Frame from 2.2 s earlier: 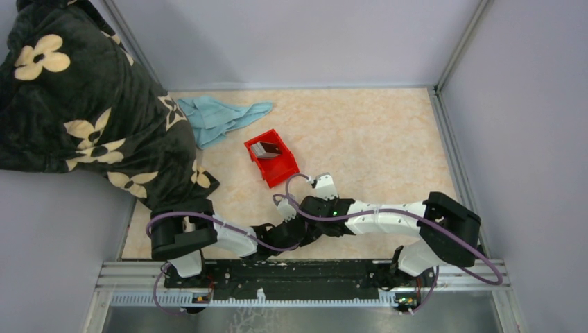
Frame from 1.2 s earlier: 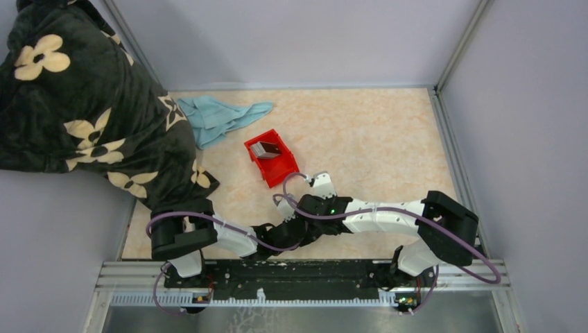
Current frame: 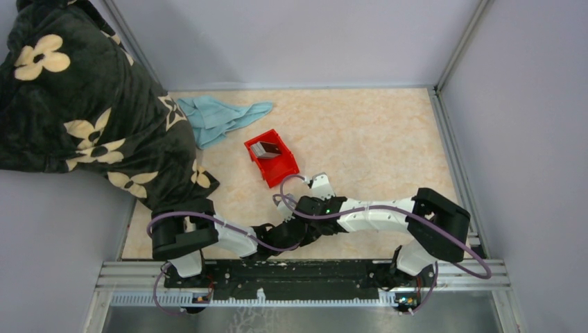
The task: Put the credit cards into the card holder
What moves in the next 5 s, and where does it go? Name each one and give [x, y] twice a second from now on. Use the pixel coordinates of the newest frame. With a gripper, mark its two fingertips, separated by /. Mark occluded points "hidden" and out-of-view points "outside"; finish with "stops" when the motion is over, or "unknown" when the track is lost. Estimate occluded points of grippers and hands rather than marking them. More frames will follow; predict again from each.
robot's right gripper: [332, 212]/[335, 211] [335, 211]/[336, 211] [336, 212]/[337, 212] [334, 212]/[334, 212] [334, 212]/[334, 212] [333, 213]/[334, 212] [333, 213]/[333, 213] [332, 213]/[332, 213] [327, 213]/[327, 213] [325, 213]/[326, 212] [325, 205]/[325, 205]

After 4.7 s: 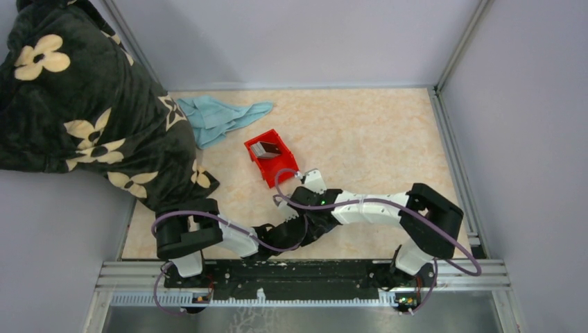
dark blue card holder: hidden hidden [314, 199] [312, 197] [314, 197] [318, 197] [323, 199] [327, 203] stops
robot's left gripper: [320, 232]/[324, 231] [320, 233]/[324, 231] [311, 234]/[315, 232] [290, 214]/[295, 212] [300, 195]/[305, 194] [306, 189]/[310, 188] [308, 189]/[312, 188] [305, 194]/[309, 193] [308, 209]/[312, 208] [314, 213]/[318, 212] [314, 208]/[319, 207]
robot's right gripper: [325, 211]/[326, 211] [322, 202]/[323, 202] [315, 199]/[315, 199] [313, 199]/[313, 199] [313, 198]/[313, 198] [313, 197]/[314, 197] [321, 197]/[325, 197] [323, 205]/[327, 205] [333, 197]/[338, 197] [332, 187]/[345, 187] [330, 189]/[342, 190]

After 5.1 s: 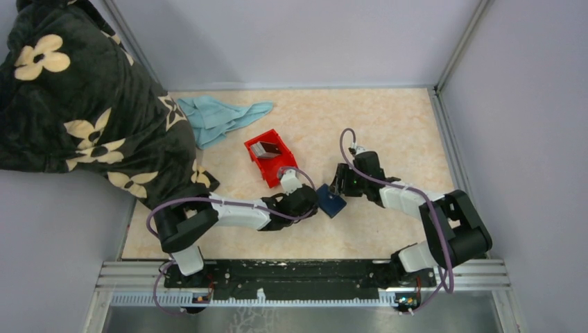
robot's left gripper: [312, 205]/[316, 204] [308, 199]/[313, 197] [311, 196]/[315, 194] stops
robot's right gripper: [329, 189]/[341, 190] [328, 191]/[338, 193] [331, 195]/[341, 197] [334, 197]/[343, 200] [333, 197]/[341, 199] [334, 197]/[341, 199] [333, 195]/[341, 198] [334, 194]/[341, 197] [334, 195]/[341, 197] [335, 196]/[342, 198] [339, 199]/[347, 203]

